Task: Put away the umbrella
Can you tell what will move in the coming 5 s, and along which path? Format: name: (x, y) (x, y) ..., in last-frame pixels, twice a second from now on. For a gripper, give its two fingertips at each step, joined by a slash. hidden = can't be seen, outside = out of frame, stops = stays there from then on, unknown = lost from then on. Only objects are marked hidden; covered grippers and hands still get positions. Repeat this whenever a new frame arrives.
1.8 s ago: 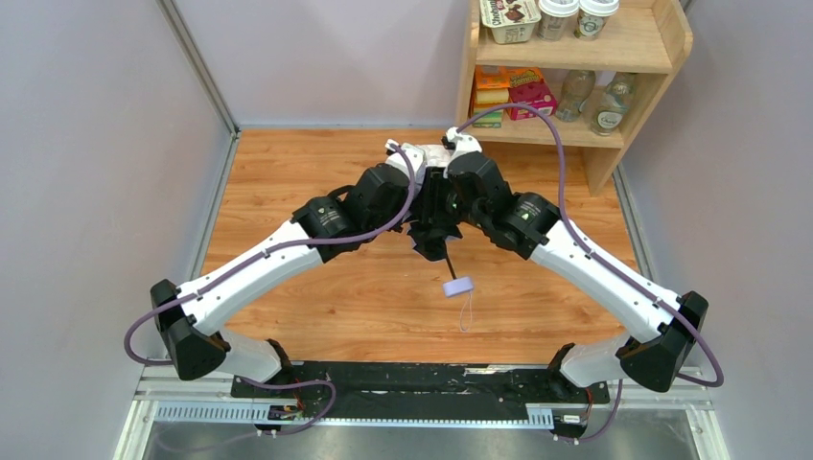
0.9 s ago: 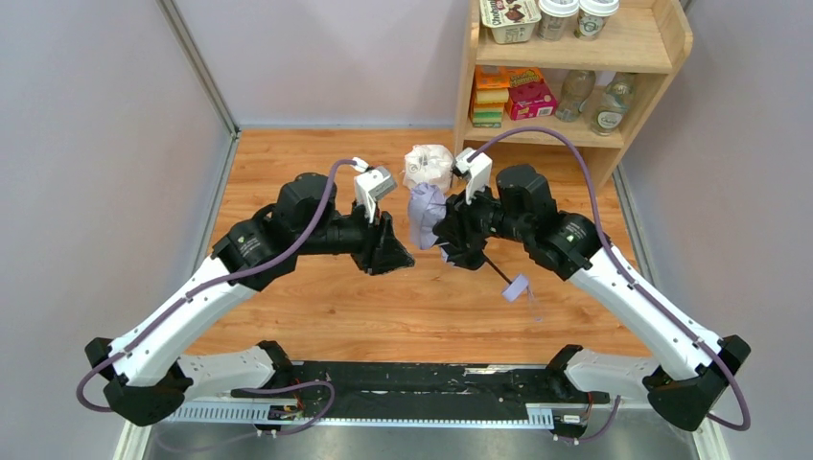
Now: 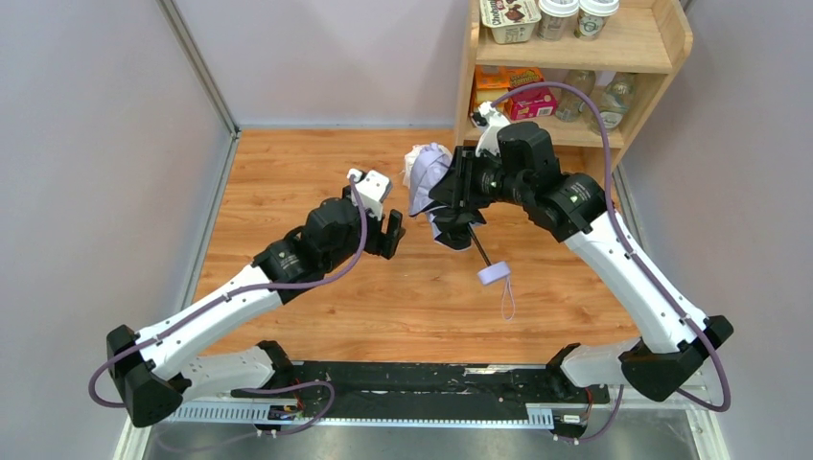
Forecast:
lavender and black folding umbrella: (452, 210) (446, 203) (441, 200) (454, 209) (461, 217) (467, 220) (461, 234) (462, 236) (466, 231) stops
robot's left gripper: (377, 213)/(404, 228) (384, 189)/(412, 208) (393, 181)/(404, 187) (395, 203)/(395, 203) (440, 237)/(440, 237) (413, 257)/(413, 257) (416, 268)/(416, 268) (410, 272)/(413, 273) (387, 283)/(393, 287) (389, 269)/(395, 253) (389, 248)/(387, 222)
robot's right gripper: (434, 192)/(447, 191) (431, 185)/(443, 186) (423, 179)/(434, 182) (436, 193)/(448, 190) (438, 207)/(450, 199) (449, 206)/(461, 199) (442, 221)/(446, 218) (450, 242)/(454, 237) (445, 221)/(452, 213) (450, 219)/(458, 210) (445, 226)/(453, 215)

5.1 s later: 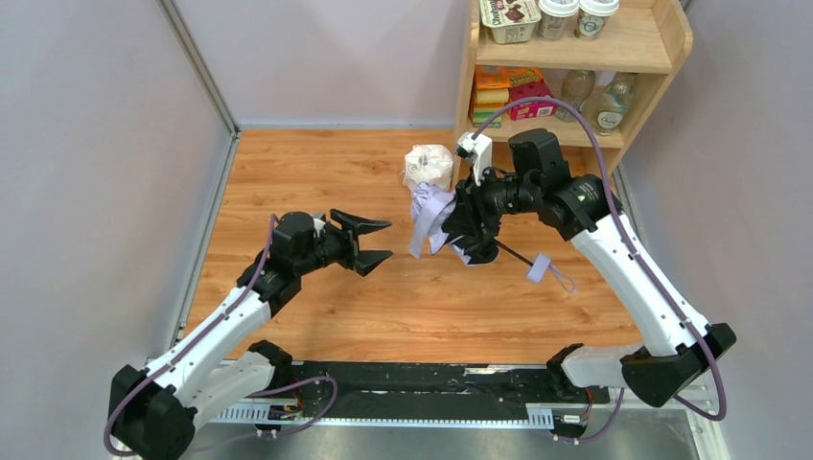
lavender and black folding umbrella: (466, 230) (449, 238) (442, 239) (439, 254) (436, 270) (424, 285) (411, 299) (407, 311) (409, 315) (406, 314) (405, 295)
robot's left gripper: (390, 249)/(389, 223) (397, 268)/(399, 239) (400, 269)/(401, 253) (402, 262)/(402, 262) (391, 228)/(391, 228) (390, 217)/(390, 217) (387, 245)/(387, 245) (390, 269)/(390, 269) (390, 290)/(390, 290) (385, 299)/(384, 302) (362, 273)/(363, 296)
robot's right gripper: (445, 226)/(452, 216) (431, 240)/(437, 226) (423, 242)/(428, 228) (416, 249)/(421, 235) (416, 284)/(420, 270) (399, 298)/(399, 285) (390, 306)/(388, 298) (393, 311)/(388, 306) (395, 313)/(389, 311) (390, 310)/(385, 310) (378, 292)/(377, 288)

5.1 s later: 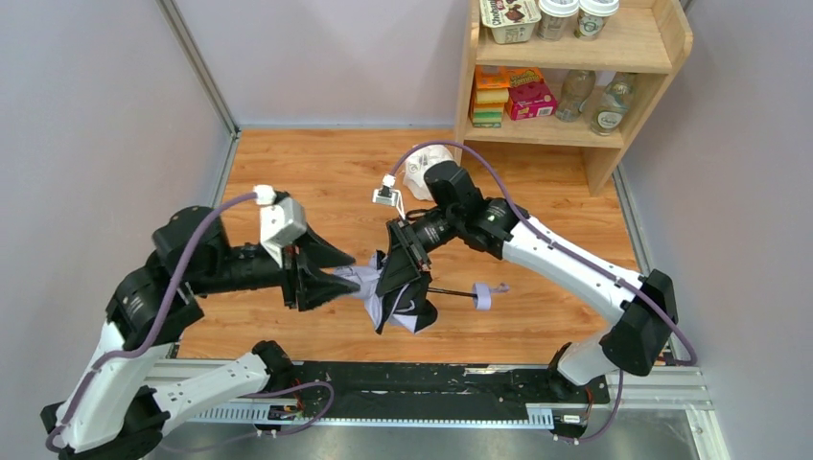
lavender and black folding umbrella: (405, 292) (405, 261) (415, 256) (425, 255) (431, 257) (432, 257) (427, 254) (403, 245) (384, 249) (392, 279) (393, 305)
robot's left gripper: (356, 262)/(360, 285) (329, 224)/(352, 219) (359, 221)/(378, 208) (382, 227)/(397, 209) (388, 231)/(402, 211) (391, 232)/(405, 211) (401, 214)/(409, 205) (379, 210)/(390, 209) (380, 215)/(393, 223) (387, 246)/(399, 252) (397, 276)/(406, 280)
robot's right gripper: (377, 290)/(378, 286) (380, 256)/(389, 246) (377, 244)/(388, 232) (397, 248)/(408, 234) (402, 248)/(413, 234) (406, 248)/(417, 233) (402, 243)/(413, 228) (397, 254)/(430, 219) (451, 267)/(489, 246) (451, 283)/(487, 265) (446, 297)/(480, 278)

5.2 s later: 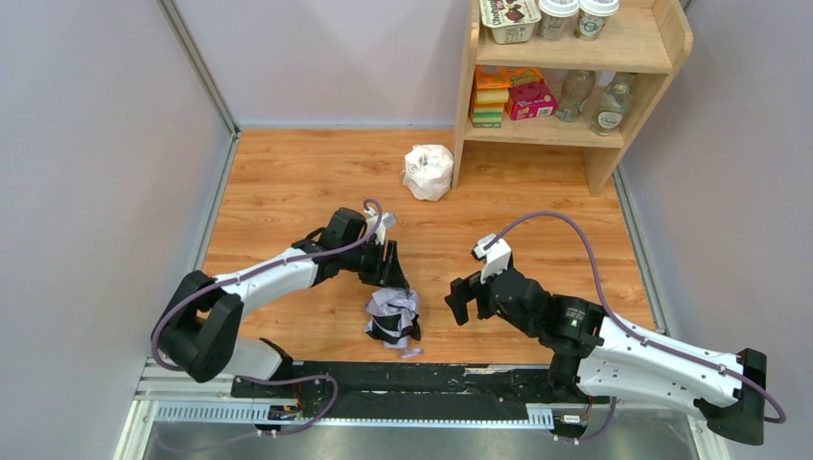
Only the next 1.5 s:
lavender and black folding umbrella: (394, 318) (409, 300) stops
robot's left gripper: (397, 283)/(408, 285) (365, 240)/(386, 246) (290, 223)/(316, 237) (204, 200)/(239, 227)
robot's right gripper: (446, 299)/(480, 279) (449, 300)/(484, 282) (506, 245)/(552, 239) (674, 197)/(712, 190)

